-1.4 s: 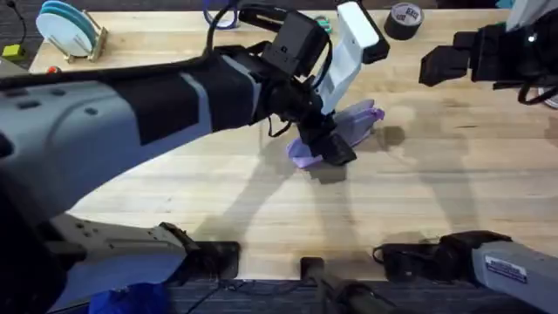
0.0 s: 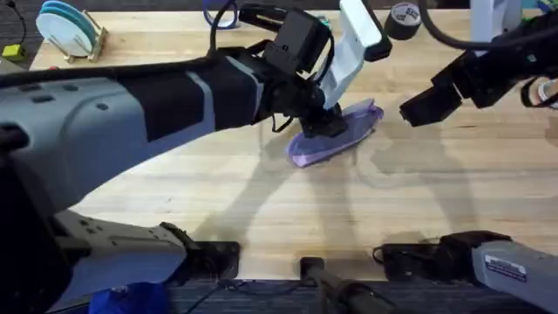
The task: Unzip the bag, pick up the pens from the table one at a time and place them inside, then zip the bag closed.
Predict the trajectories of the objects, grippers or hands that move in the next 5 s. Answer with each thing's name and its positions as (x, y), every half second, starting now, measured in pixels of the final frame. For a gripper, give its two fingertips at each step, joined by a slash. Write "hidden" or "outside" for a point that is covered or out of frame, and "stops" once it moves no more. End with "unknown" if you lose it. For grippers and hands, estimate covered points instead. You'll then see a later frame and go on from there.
purple mesh zipper pouch: (336, 134) (335, 134) (334, 134) (334, 134) (334, 134) (334, 134) (334, 134) (339, 135) (345, 136) (347, 138) (344, 141)
robot's right gripper: (403, 110)/(439, 80) (400, 109)/(433, 77) (374, 117)/(397, 91) (363, 122)/(380, 99) (365, 120)/(374, 107) (368, 114)/(368, 114) (372, 110)/(372, 110) (378, 107)/(378, 107) (397, 103)/(398, 103) (406, 115)/(406, 115) (391, 136)/(391, 136)

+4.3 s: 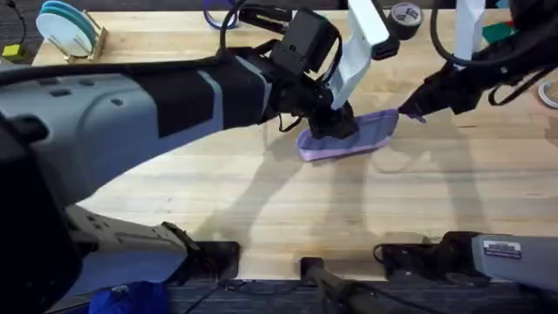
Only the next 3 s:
robot's left gripper: (354, 123)/(354, 123) (354, 125)/(354, 125) (353, 126)/(353, 126) (351, 125)/(351, 125) (339, 105)/(354, 139) (335, 99)/(351, 135) (283, 51)/(318, 89)
robot's right gripper: (402, 108)/(403, 107) (400, 125)/(400, 125) (390, 136)/(391, 136) (408, 119)/(428, 108) (427, 106)/(451, 90) (418, 110)/(442, 89) (426, 118)/(464, 97)

